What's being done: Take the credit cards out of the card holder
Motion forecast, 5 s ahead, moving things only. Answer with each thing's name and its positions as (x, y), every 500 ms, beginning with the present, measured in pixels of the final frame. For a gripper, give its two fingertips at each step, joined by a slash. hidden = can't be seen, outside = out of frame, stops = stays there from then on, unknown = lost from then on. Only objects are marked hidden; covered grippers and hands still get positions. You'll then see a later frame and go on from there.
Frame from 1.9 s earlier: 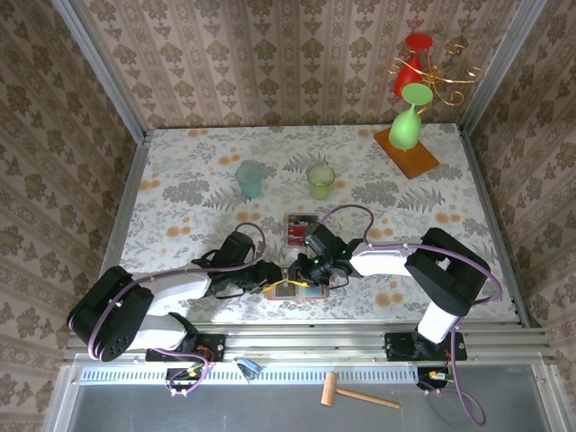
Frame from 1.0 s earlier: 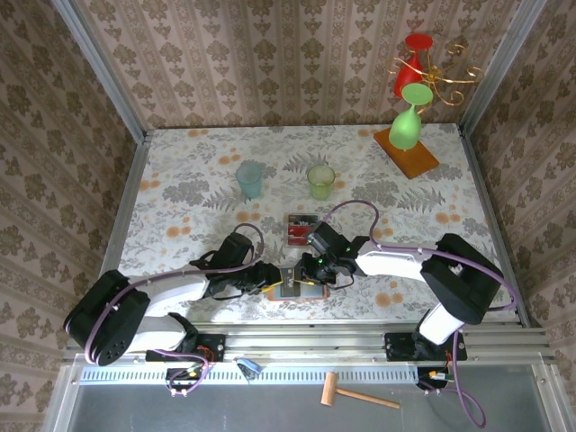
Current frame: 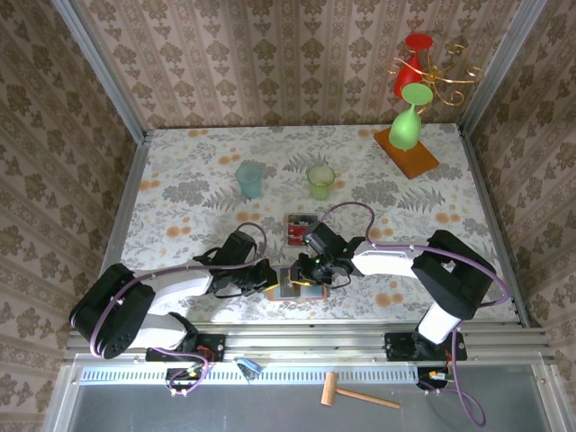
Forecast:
black VIP card: (290, 283) (290, 283) (290, 283) (290, 282) (290, 282) (292, 281) (302, 281) (306, 281) stops
robot's right gripper: (292, 279)/(297, 280) (296, 276)/(300, 278) (299, 277)/(303, 278) (297, 279)/(301, 281) (294, 279)/(297, 280) (299, 277)/(300, 277) (309, 277)/(310, 278) stops

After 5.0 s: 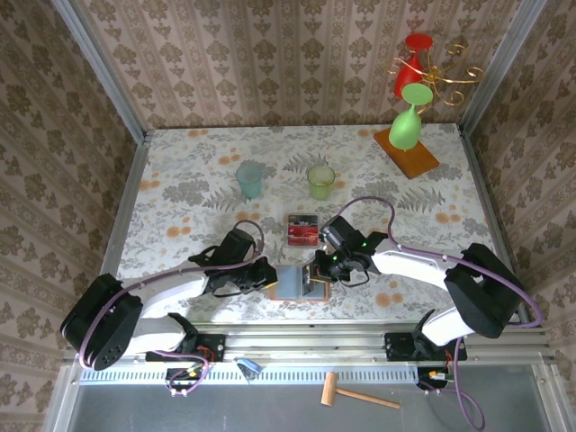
black VIP card: (308, 280) (310, 269) (312, 251) (314, 234) (311, 221) (308, 213) (303, 216) (304, 220) (304, 220) (303, 220) hidden
robot's left gripper: (276, 280)/(277, 279) (274, 279)/(276, 278) (272, 287)/(273, 286) (270, 285)/(272, 284) (262, 276)/(264, 274) (258, 274)/(260, 273) (256, 275)/(258, 273) (256, 275)/(258, 273) (256, 274)/(258, 273) (258, 272)/(260, 271) (261, 271)/(263, 269)
robot's right gripper: (311, 277)/(312, 277) (314, 267)/(314, 267) (323, 247)/(323, 247) (320, 230)/(320, 230) (315, 216)/(315, 216) (311, 210)/(311, 210) (305, 210)/(305, 210) (306, 216)/(306, 216) (306, 217)/(306, 214) (305, 224)/(307, 219) (298, 241)/(301, 238)

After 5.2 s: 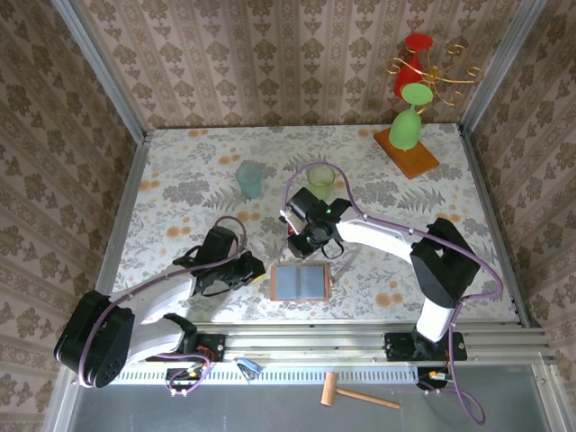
robot's left gripper: (264, 273)/(265, 271) (271, 278)/(272, 277) (272, 283)/(273, 282) (272, 283)/(273, 283) (272, 283)/(273, 283) (272, 283)/(273, 283) (255, 264)/(263, 260) (198, 253)/(226, 241) (160, 235)/(192, 225) (160, 221)/(190, 214) (166, 207)/(196, 204)
robot's right gripper: (295, 250)/(298, 248) (295, 263)/(295, 263) (292, 273)/(292, 273) (283, 277)/(287, 277) (282, 283)/(290, 284) (286, 282)/(293, 283) (302, 254)/(321, 256) (365, 224)/(397, 228) (397, 217)/(429, 221) (390, 199)/(420, 201) (386, 201)/(416, 202)

